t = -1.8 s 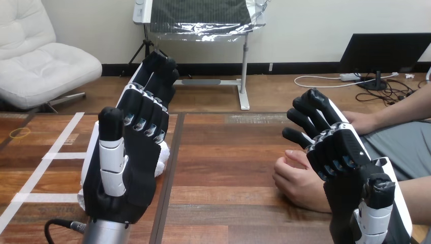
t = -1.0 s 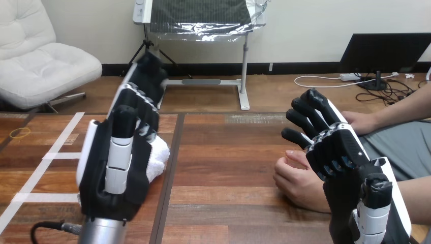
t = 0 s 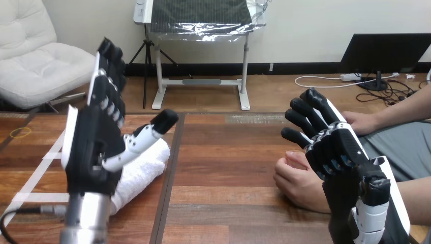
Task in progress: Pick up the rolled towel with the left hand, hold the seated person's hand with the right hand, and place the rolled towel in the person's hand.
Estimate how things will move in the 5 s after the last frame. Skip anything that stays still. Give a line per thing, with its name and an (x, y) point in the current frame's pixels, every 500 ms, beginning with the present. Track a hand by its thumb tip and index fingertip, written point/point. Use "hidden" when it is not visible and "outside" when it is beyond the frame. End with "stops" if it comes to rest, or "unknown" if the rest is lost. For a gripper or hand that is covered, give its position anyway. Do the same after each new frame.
left robot hand: (173, 115)/(106, 40) (175, 108)/(107, 28) (174, 106)/(113, 28) (172, 111)/(121, 39) (169, 120)/(126, 55) (166, 130)/(127, 73) (162, 137)/(127, 87) (158, 141)/(124, 98) (152, 139)/(115, 103) (147, 156)/(112, 135) (145, 167)/(114, 157)
right robot hand: (376, 181)/(309, 92) (374, 179)/(308, 91) (374, 179)/(309, 92) (374, 178)/(310, 91) (375, 178)/(311, 91) (376, 177)/(311, 91) (375, 177)/(311, 92) (375, 178)/(311, 93) (375, 181)/(310, 97) (375, 184)/(311, 102) (375, 185)/(311, 102)

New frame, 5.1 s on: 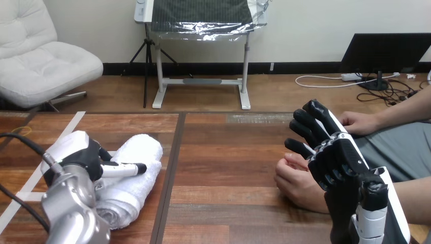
left robot hand: (145, 169)/(114, 160) (161, 164)/(128, 141) (178, 160)/(141, 121) (184, 159)/(145, 114) (183, 159)/(144, 115) (183, 160)/(142, 116) (182, 158)/(140, 117) (173, 159)/(131, 123) (162, 160)/(119, 132) (160, 163)/(118, 138) (160, 171)/(120, 148)
right robot hand: (375, 185)/(311, 102) (373, 182)/(311, 99) (372, 180)/(310, 96) (371, 178)/(310, 95) (372, 178)/(310, 95) (372, 178)/(310, 94) (373, 177)/(312, 94) (374, 177)/(311, 94) (377, 177)/(313, 91) stops

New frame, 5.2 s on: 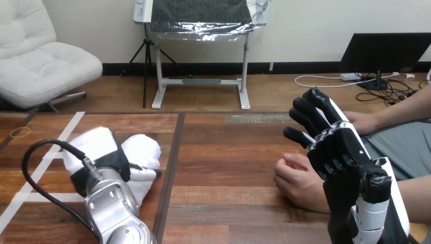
rolled white towel: (127, 181) (127, 181) (127, 179) (126, 178) (129, 179) (132, 180) (133, 181) (133, 181) (134, 183) (140, 188) (147, 193)
left robot hand: (160, 174)/(121, 152) (166, 183)/(127, 162) (166, 173)/(132, 152) (164, 171)/(133, 148) (162, 167)/(137, 146) (159, 175)/(142, 148) (159, 178)/(143, 149) (161, 180)/(143, 150) (162, 181)/(143, 151) (166, 181)/(146, 154) (171, 181)/(150, 157)
right robot hand: (376, 177)/(311, 90) (378, 176)/(312, 90) (384, 176)/(315, 87) (388, 177)/(316, 84) (389, 179)/(317, 84) (392, 178)/(318, 84) stops

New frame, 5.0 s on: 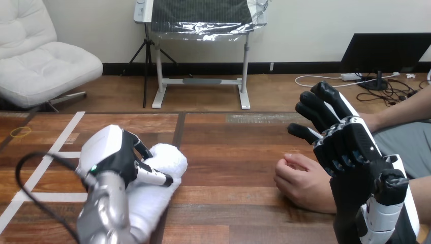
rolled white towel: (147, 193) (159, 192) (169, 175) (162, 144) (154, 131) (154, 125) (160, 121) (163, 118) (165, 115) stops
left robot hand: (171, 181)/(150, 157) (181, 175)/(159, 153) (185, 158)/(161, 137) (175, 127)/(149, 107) (169, 109)/(142, 91) (169, 101)/(142, 84) (171, 95)/(144, 81) (170, 92)/(144, 79) (168, 87)/(142, 75) (166, 84)/(139, 73) (165, 83)/(138, 73)
right robot hand: (393, 178)/(319, 85) (393, 178)/(320, 86) (392, 177)/(321, 86) (394, 174)/(323, 83) (394, 172)/(323, 80) (378, 172)/(318, 83) (325, 176)/(296, 99) (300, 185)/(292, 105) (308, 186)/(311, 106) (323, 184)/(332, 104) (331, 190)/(337, 113)

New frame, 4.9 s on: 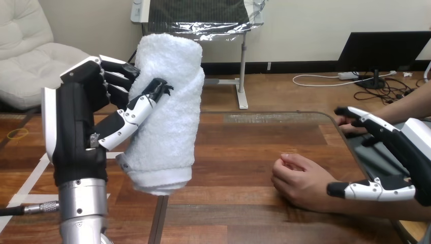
right robot hand: (329, 189)/(336, 111) (338, 194)/(341, 123) (337, 208)/(336, 141) (337, 222)/(332, 159) (337, 230)/(329, 170) (338, 231)/(328, 169) (340, 230)/(327, 169) (340, 226)/(326, 168) (340, 224)/(328, 167) (342, 222)/(333, 166) (344, 221)/(338, 168)

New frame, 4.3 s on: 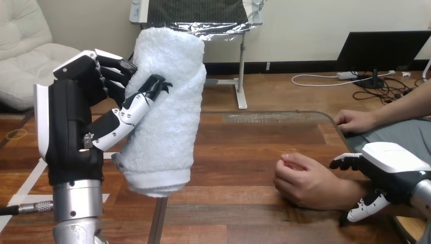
rolled white towel: (162, 112) (161, 112) (160, 111) (160, 111) (160, 111) (159, 111) (155, 110) (153, 110) stops
left robot hand: (164, 80)/(136, 69) (163, 80)/(135, 69) (162, 80)/(135, 69) (162, 80)/(134, 69) (162, 80)/(134, 69) (160, 79)/(133, 69) (156, 78)/(128, 69) (154, 78)/(125, 69) (152, 79)/(124, 69) (153, 81)/(125, 71) (153, 82)/(125, 73)
right robot hand: (341, 222)/(331, 166) (343, 221)/(336, 168) (346, 220)/(340, 169) (348, 219)/(345, 171) (352, 217)/(348, 174) (354, 216)/(351, 177) (356, 215)/(354, 177) (356, 215)/(356, 177) (357, 215)/(358, 176) (358, 216)/(360, 175) (360, 216)/(363, 174)

